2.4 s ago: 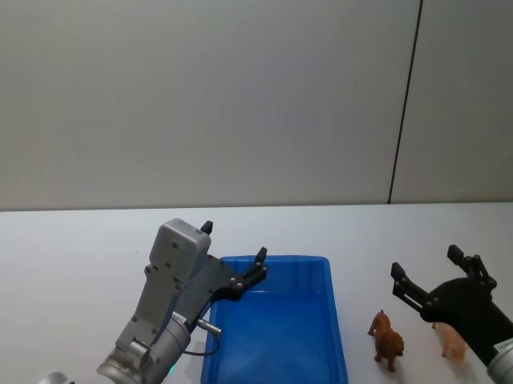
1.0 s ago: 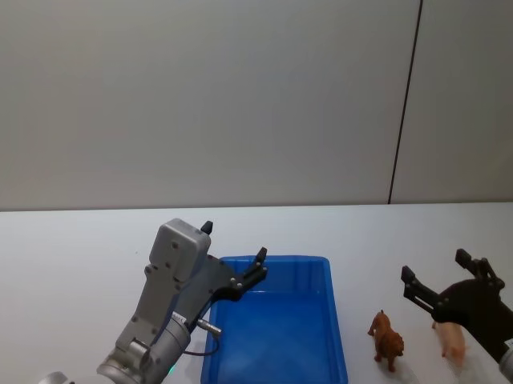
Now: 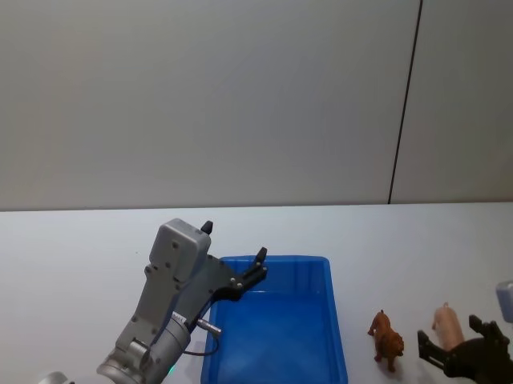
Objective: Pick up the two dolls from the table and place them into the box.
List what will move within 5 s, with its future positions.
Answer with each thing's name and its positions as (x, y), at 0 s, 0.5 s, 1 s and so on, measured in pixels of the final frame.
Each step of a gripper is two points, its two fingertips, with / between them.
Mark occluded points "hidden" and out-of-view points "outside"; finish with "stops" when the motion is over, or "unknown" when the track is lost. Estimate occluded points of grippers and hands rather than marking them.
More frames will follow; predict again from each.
pink toy pig: (450, 333) (450, 333) (451, 329) (443, 298) (399, 270) (362, 279) (330, 306) (298, 333) (287, 342) stops
robot's right gripper: (420, 335)/(468, 319) (427, 348)/(469, 336) (441, 344)/(462, 339) (437, 311)/(455, 306) (396, 280)/(413, 272) (333, 283)/(348, 273) (280, 311)/(307, 288) (302, 310)/(343, 281) (342, 325)/(386, 300) (363, 347)/(408, 326) (376, 354)/(406, 342)

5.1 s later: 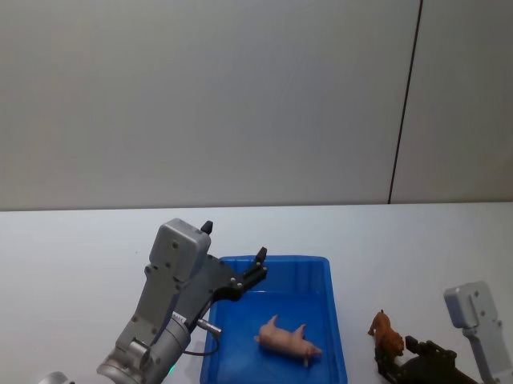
pink toy pig: (287, 342) (287, 342) (287, 342) (287, 342) (285, 350) stops
brown toy lion: (386, 339) (390, 322) (360, 283) (305, 282) (270, 337) (256, 358) stops
robot's left gripper: (208, 225)/(259, 251) (208, 225)/(259, 251) (208, 225)/(259, 251) (208, 225)/(259, 251) (208, 225)/(259, 251) (208, 225)/(259, 251) (206, 226)/(257, 252) (167, 254)/(220, 278) (123, 305)/(177, 321) (112, 336)/(165, 349) (120, 349)/(169, 361)
robot's right gripper: (378, 353)/(404, 342) (382, 332)/(402, 324) (354, 298)/(373, 288) (301, 299)/(319, 287) (274, 318)/(309, 293) (316, 314)/(357, 287) (360, 312)/(403, 288) (374, 312)/(417, 289) (378, 312)/(422, 289) stops

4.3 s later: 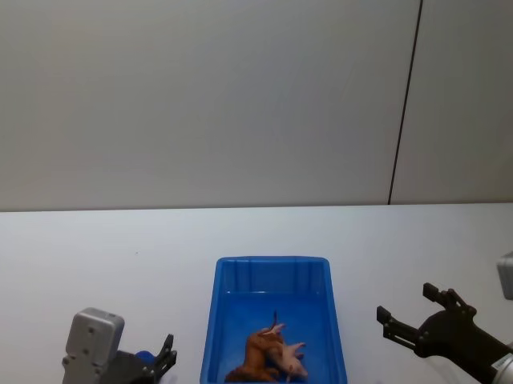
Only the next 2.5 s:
blue toy figure: (145, 369) (145, 369) (145, 369) (177, 351) (209, 334) (241, 317)
robot's left gripper: (112, 326)/(166, 340) (117, 345)/(168, 357) (128, 355)/(166, 364) (141, 336)/(166, 343) (185, 278)/(210, 289) (245, 245)/(290, 272)

